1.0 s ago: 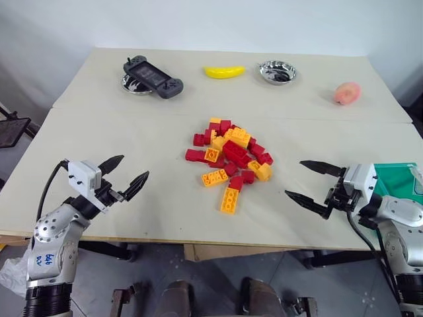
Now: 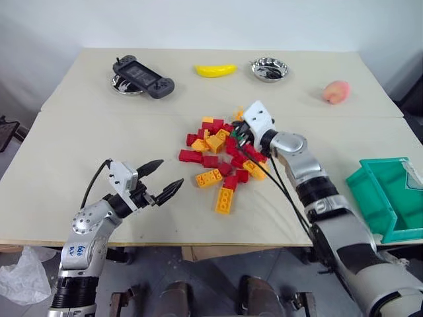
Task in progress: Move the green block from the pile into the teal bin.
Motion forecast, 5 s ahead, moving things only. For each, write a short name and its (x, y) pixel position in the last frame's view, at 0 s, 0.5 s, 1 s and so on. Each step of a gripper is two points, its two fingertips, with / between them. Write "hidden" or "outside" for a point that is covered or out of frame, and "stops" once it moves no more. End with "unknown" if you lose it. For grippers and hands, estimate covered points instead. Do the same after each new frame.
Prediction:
green block: (237, 134) hidden (241, 133) (238, 133) (235, 131) (230, 133) (225, 134) (215, 131) (214, 133) (216, 133) (214, 124)
yellow rounded block: (243, 115) (256, 110) (266, 112) hidden hidden (254, 108) stops
large red block: (233, 147) hidden (239, 151) (235, 149) (229, 148) (224, 149) (219, 151) (218, 151) (217, 152) (214, 155) (217, 153)
small red block: hidden hidden (254, 133) (252, 132) (249, 131) (244, 132) (237, 133) (229, 131) (229, 130) hidden hidden
left gripper: (163, 160)/(184, 178) (159, 155)/(180, 173) (153, 160)/(175, 177) (156, 163)/(176, 183) (163, 166)/(182, 188) (163, 165)/(183, 188) (165, 161)/(184, 184) (164, 162)/(184, 184) (163, 164)/(183, 186) (164, 160)/(184, 183) (165, 160)/(186, 182)
right gripper: (232, 124)/(235, 144) (213, 143)/(210, 145) (247, 145)/(243, 156) (253, 134)/(246, 149) (233, 117)/(225, 135) (234, 125)/(228, 146) (224, 127)/(219, 145) (218, 124)/(215, 137) (219, 124)/(215, 135) (214, 126)/(208, 142) (219, 119)/(214, 130)

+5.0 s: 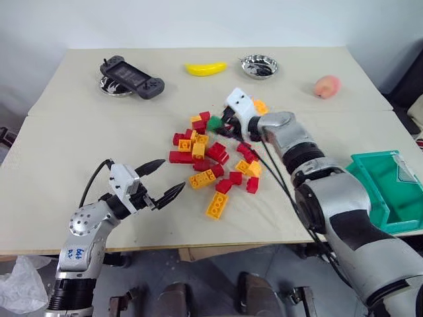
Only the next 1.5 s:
green block: (214, 124) (338, 97) hidden hidden
yellow rounded block: (258, 108) (268, 110) stops
large red block: (217, 153) (227, 153) stops
left gripper: (165, 160)/(186, 182) (223, 147)/(237, 178) (224, 150)/(236, 180) (226, 152)/(235, 183)
right gripper: (219, 119)/(214, 130) (346, 94)/(332, 106) (377, 118)/(353, 132) (407, 142)/(373, 158)

